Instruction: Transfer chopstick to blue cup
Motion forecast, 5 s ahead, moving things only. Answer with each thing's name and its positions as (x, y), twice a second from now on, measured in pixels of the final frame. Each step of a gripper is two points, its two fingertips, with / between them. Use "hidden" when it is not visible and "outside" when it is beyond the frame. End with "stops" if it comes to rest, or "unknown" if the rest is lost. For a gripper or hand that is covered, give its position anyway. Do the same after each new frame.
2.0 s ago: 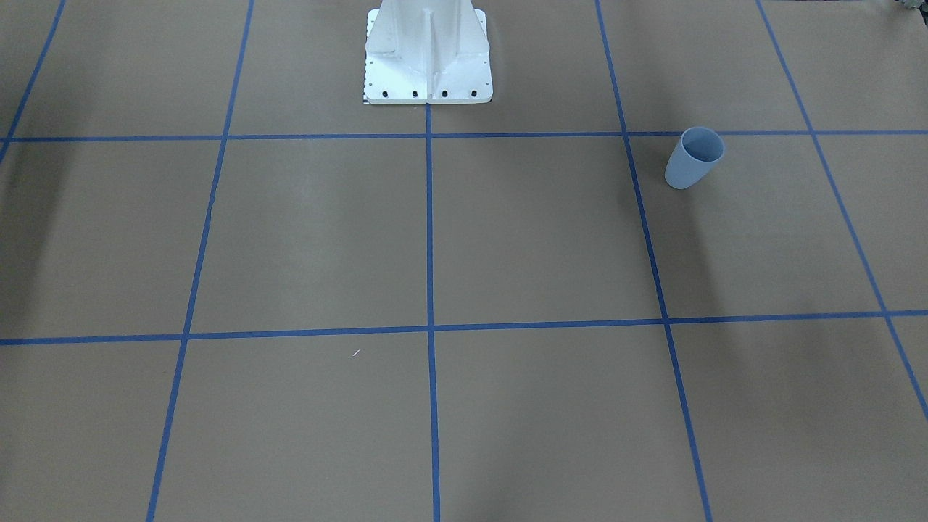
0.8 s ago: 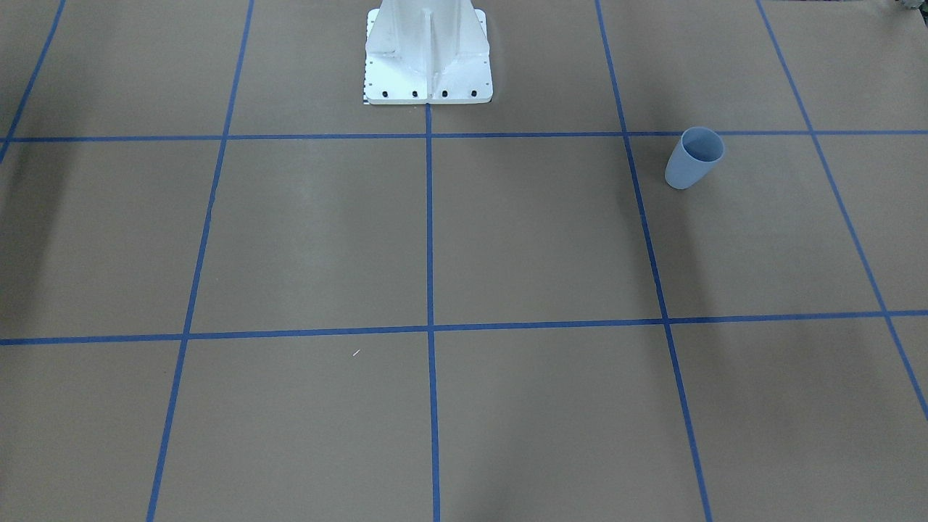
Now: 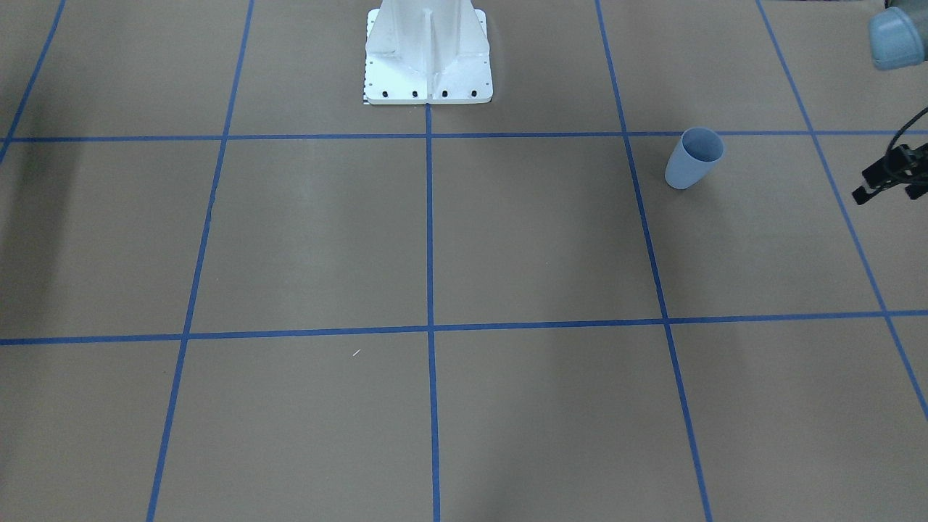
blue cup: (693, 158) (693, 158) (693, 158) (693, 158) (693, 158) (688, 155) (677, 148) (649, 159) (582, 197) (509, 245) (446, 283)
robot's left gripper: (908, 197)/(859, 200) (774, 175)/(734, 182) (761, 145)/(723, 147) (752, 140)/(714, 141) (742, 145)/(705, 146) (730, 149)/(699, 150) (702, 148)/(699, 149) (679, 144)/(677, 144) (606, 188)/(604, 188) (521, 240)/(519, 241) (466, 271)/(463, 272)

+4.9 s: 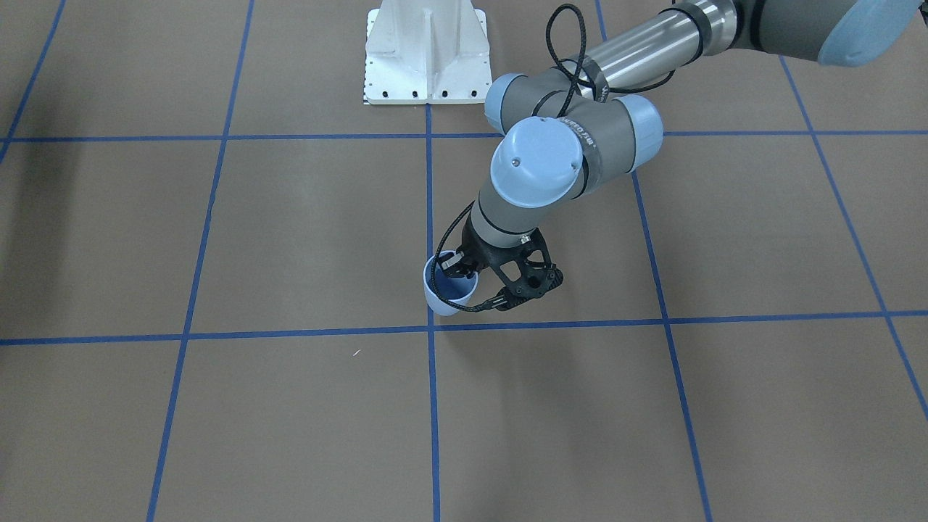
blue cup: (450, 284) (433, 278) stops
robot's left gripper: (471, 270)/(468, 271) (453, 265)/(450, 266) (461, 251)/(429, 262) (499, 242)/(445, 259) (512, 241)/(458, 258) (520, 243)/(466, 260) (532, 246)/(479, 262) (539, 243)/(486, 259) (541, 240)/(487, 255) (546, 236)/(493, 250) (548, 236)/(496, 250)

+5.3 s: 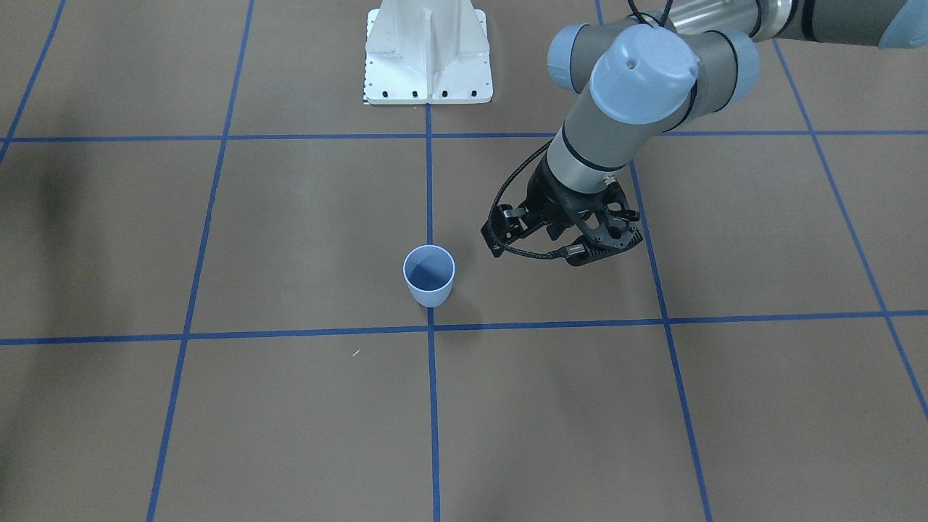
robot's left gripper: (548, 235)/(496, 250) (548, 234)/(495, 248) (547, 233)/(495, 247) (549, 231)/(497, 244) (551, 229)/(499, 242) (551, 229)/(499, 242) (551, 229)/(499, 242) (552, 228)/(500, 242) (561, 231)/(510, 245) (566, 233)/(516, 246) (578, 235)/(527, 248)

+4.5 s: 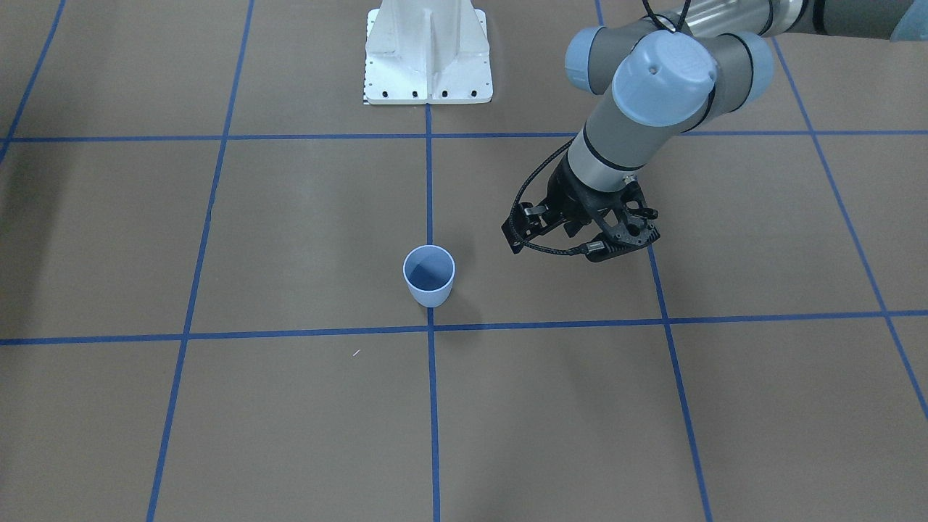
robot's left gripper: (566, 233)/(515, 246) (577, 235)/(527, 248) (580, 236)/(529, 249) (580, 236)/(529, 248) (582, 236)/(532, 249) (583, 236)/(533, 249) (586, 238)/(536, 250) (587, 238)/(538, 250) (594, 238)/(545, 251) stops

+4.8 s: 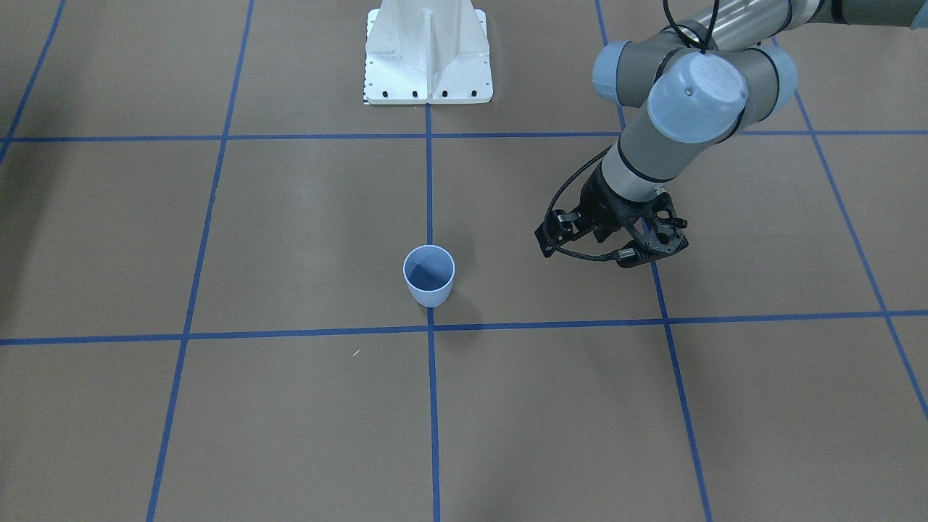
pink chopstick: hidden hidden hidden hidden hidden hidden (54, 184) (225, 180) (344, 197) (394, 232) (431, 264)
robot's left gripper: (595, 238)/(546, 251) (594, 238)/(545, 250) (594, 237)/(545, 249) (593, 236)/(544, 248) (593, 236)/(544, 248) (593, 237)/(544, 249) (601, 240)/(552, 252) (665, 248)/(616, 258) (781, 250)/(730, 253) (841, 247)/(789, 246) (847, 250)/(796, 250)
robot's right gripper: outside outside outside outside outside outside outside (232, 164)/(223, 168) (350, 191)/(341, 195) (418, 236)/(409, 239) (443, 259)/(435, 262)

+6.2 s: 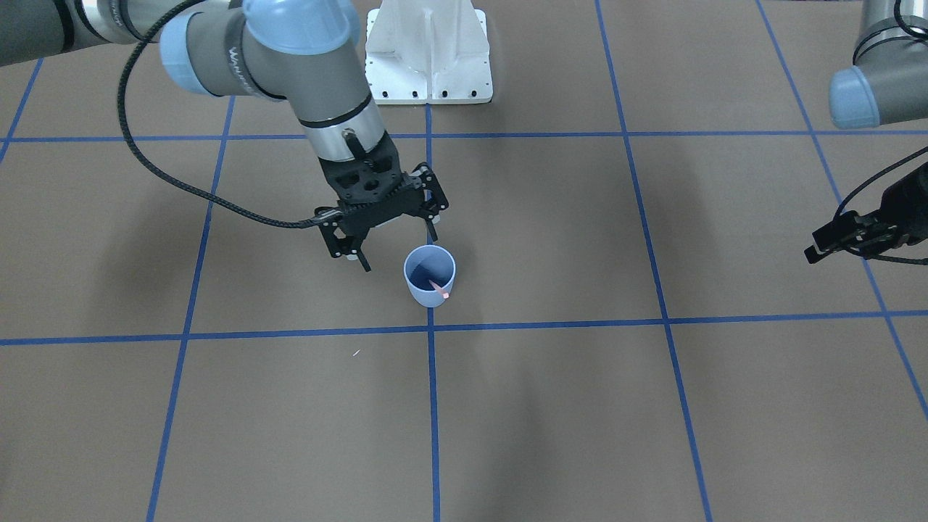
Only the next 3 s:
robot's left gripper: (858, 255)/(807, 257) (909, 253)/(857, 256) outside outside outside outside outside
robot's right gripper: (431, 242)/(377, 267) (256, 233)/(186, 250) (56, 225)/outside outside outside outside outside

